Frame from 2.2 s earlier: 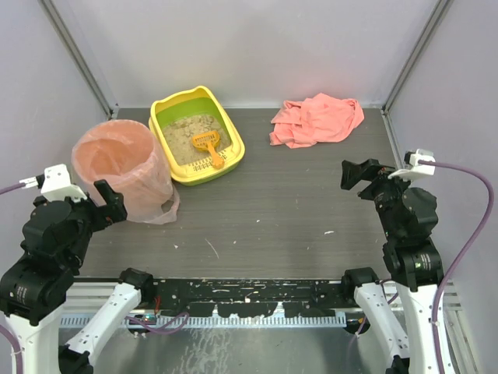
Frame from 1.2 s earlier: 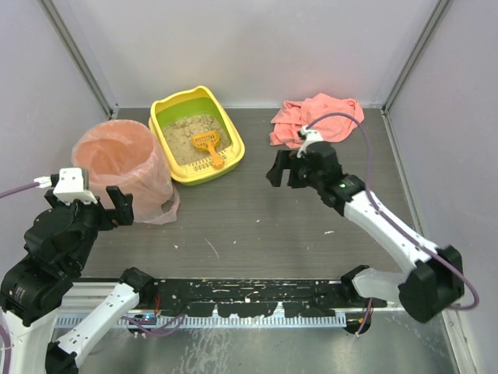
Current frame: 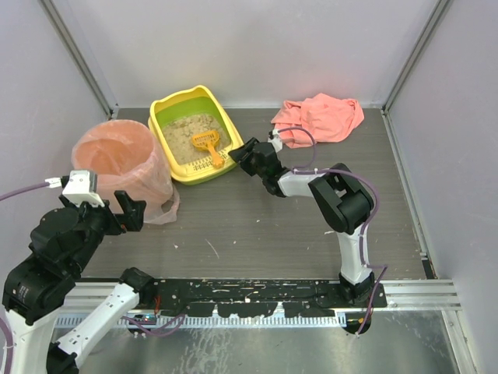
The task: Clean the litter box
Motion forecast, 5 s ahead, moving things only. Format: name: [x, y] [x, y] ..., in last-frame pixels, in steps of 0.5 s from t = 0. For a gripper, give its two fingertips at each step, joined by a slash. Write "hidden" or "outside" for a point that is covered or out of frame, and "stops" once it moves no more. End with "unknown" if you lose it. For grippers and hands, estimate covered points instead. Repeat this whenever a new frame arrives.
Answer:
yellow and green litter box: [196, 135] [196, 134] [197, 135] [197, 135] [197, 135] [202, 137] [222, 145] [260, 159] [279, 167] stops
orange litter scoop: [209, 146] [209, 145] [210, 146] [210, 146] [210, 146] [215, 149] [233, 159] [268, 175] [287, 185] stops
pink cloth: [317, 121] [317, 121] [317, 121] [317, 121] [317, 121] [317, 121] [318, 121] [323, 119] [327, 118] stops
robot's left gripper: [110, 201]/[144, 200] [113, 202]/[146, 201] [126, 198]/[158, 199] [124, 199]/[156, 200] [120, 201]/[153, 201] [118, 202]/[151, 202] [121, 202]/[153, 202] [134, 195]/[166, 194] [128, 177]/[162, 175] [127, 163]/[160, 162] [150, 152]/[165, 152]
robot's right gripper: [230, 153]/[238, 161] [241, 159]/[244, 163] [267, 170]/[276, 177] [234, 138]/[254, 139] [231, 141]/[248, 142] [230, 140]/[240, 142] [254, 155]/[264, 158] [291, 178]/[302, 184] [309, 189]/[324, 197] [319, 173]/[341, 181] [323, 175]/[346, 180]

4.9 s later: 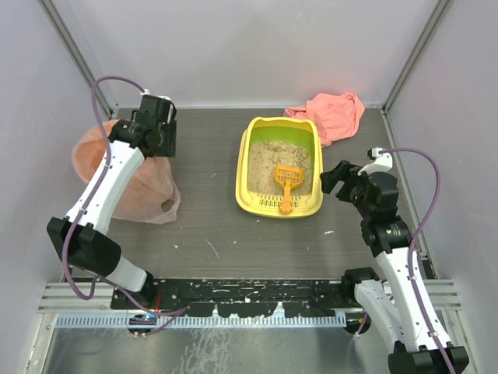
bin lined with a pink bag: [125, 171] [142, 168] [178, 161] [189, 159] stops
robot's left gripper: [149, 152]/[167, 152] [166, 155]/[168, 155] [218, 147]/[220, 147] [205, 146]/[230, 152] [165, 151]/[198, 156] [169, 169]/[199, 173] [166, 168]/[196, 173] [165, 171]/[196, 176] [164, 171]/[195, 176] [166, 171]/[197, 177] [174, 165]/[203, 172]
robot's right gripper: [323, 174]/[346, 180] [324, 176]/[347, 181] [323, 177]/[347, 181] [322, 174]/[346, 179] [314, 178]/[337, 185] [277, 194]/[303, 193] [307, 153]/[334, 158] [305, 151]/[319, 151] [308, 150]/[313, 149] [301, 152]/[309, 150] [307, 145]/[330, 145]

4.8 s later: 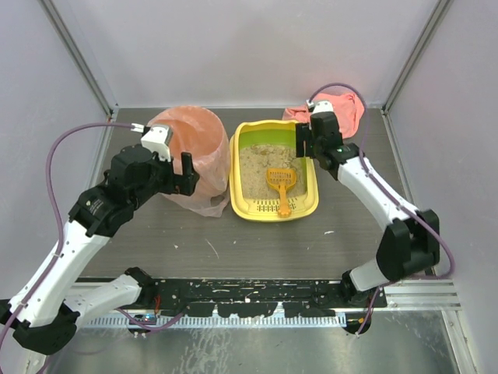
orange litter scoop: [282, 187] [282, 187] [282, 187] [282, 187] [282, 187] [282, 187] [281, 178] [279, 164] [279, 173] stops
robot's left gripper: [167, 169]/[198, 175] [232, 157]/[257, 172] [273, 170]/[287, 182] [236, 160]/[257, 170] [234, 164]/[255, 175] [233, 165]/[254, 175] [231, 165]/[253, 176] [223, 162]/[245, 178] [258, 165]/[266, 188] [278, 179]/[279, 193] [279, 178]/[279, 189]
robot's right gripper: [301, 147]/[323, 145] [309, 186]/[330, 190] [312, 198]/[329, 203] [293, 204]/[303, 213] [283, 205]/[291, 216] [284, 205]/[287, 212] [285, 201]/[288, 204] [288, 183]/[293, 185] [292, 190]/[297, 190] [294, 190]/[299, 191] [295, 193]/[301, 193]

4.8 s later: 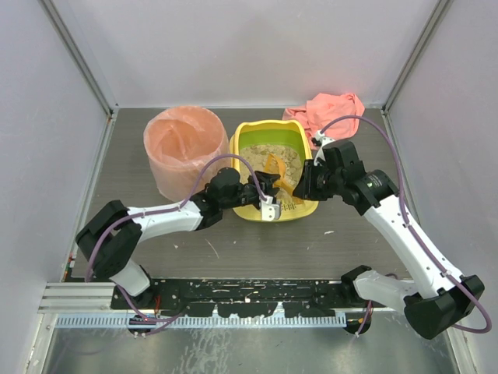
orange litter scoop: [279, 175] [281, 178] hidden hidden hidden hidden [279, 185] [279, 185] [280, 183] [280, 178] [283, 173]
robot's left gripper: [280, 177]/[279, 189] [279, 179]/[279, 185] [279, 180]/[279, 185] [280, 179]/[282, 184] [278, 175]/[280, 180] [279, 175]/[282, 180] [280, 175]/[283, 179] [280, 175]/[283, 180] [277, 170]/[285, 183] [260, 157]/[280, 181] [244, 152]/[270, 170]
robot's right gripper: [295, 193]/[300, 193] [296, 194]/[301, 194] [293, 188]/[310, 188] [296, 168]/[317, 168] [291, 160]/[312, 159] [290, 165]/[306, 165] [290, 164]/[304, 164] [292, 161]/[302, 160] [293, 160]/[298, 160] [295, 155]/[300, 156] [296, 152]/[301, 153]

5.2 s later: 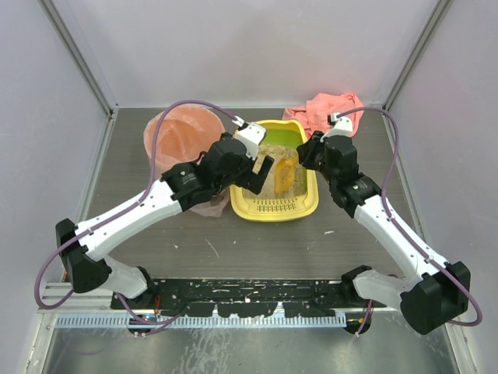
orange litter scoop: [286, 171] [287, 168] [289, 161] [290, 151] [289, 148] [282, 153] [283, 168] [283, 171] [283, 171] [283, 171] [283, 163]
robot's left gripper: [237, 160]/[265, 176] [216, 148]/[244, 154] [191, 140]/[222, 148] [170, 149]/[202, 158] [167, 148]/[199, 157] [168, 150]/[200, 158] [169, 150]/[201, 158] stops
robot's right gripper: [299, 148]/[305, 149] [297, 146]/[303, 147] [293, 131]/[298, 131] [291, 120]/[296, 120] [286, 123]/[292, 122] [282, 127]/[287, 126] [284, 139]/[289, 139] [285, 145]/[292, 144] [283, 142]/[292, 141] [282, 146]/[291, 145] [284, 148]/[289, 147]

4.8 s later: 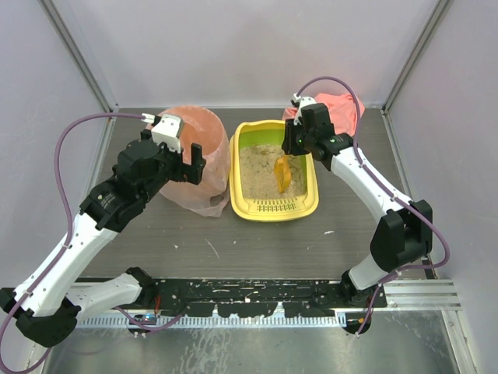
orange litter scoop: [283, 171] [284, 152] [286, 150] hidden hidden [280, 151] [282, 151] [281, 152] [276, 159] [272, 166] [270, 165]
robot's left gripper: [172, 151]/[203, 160] [172, 151]/[203, 160] [156, 158]/[189, 165] [146, 163]/[179, 169] [148, 164]/[181, 170] [150, 164]/[183, 170] [154, 164]/[186, 171] [157, 165]/[189, 171] stops
robot's right gripper: [283, 147]/[290, 147] [284, 136]/[290, 135] [277, 125]/[283, 123] [279, 127]/[285, 124] [276, 130]/[281, 128] [268, 133]/[273, 130] [269, 130]/[274, 129] [286, 130]/[290, 131] [285, 139]/[289, 140] [286, 152]/[289, 154] [289, 152]/[292, 154]

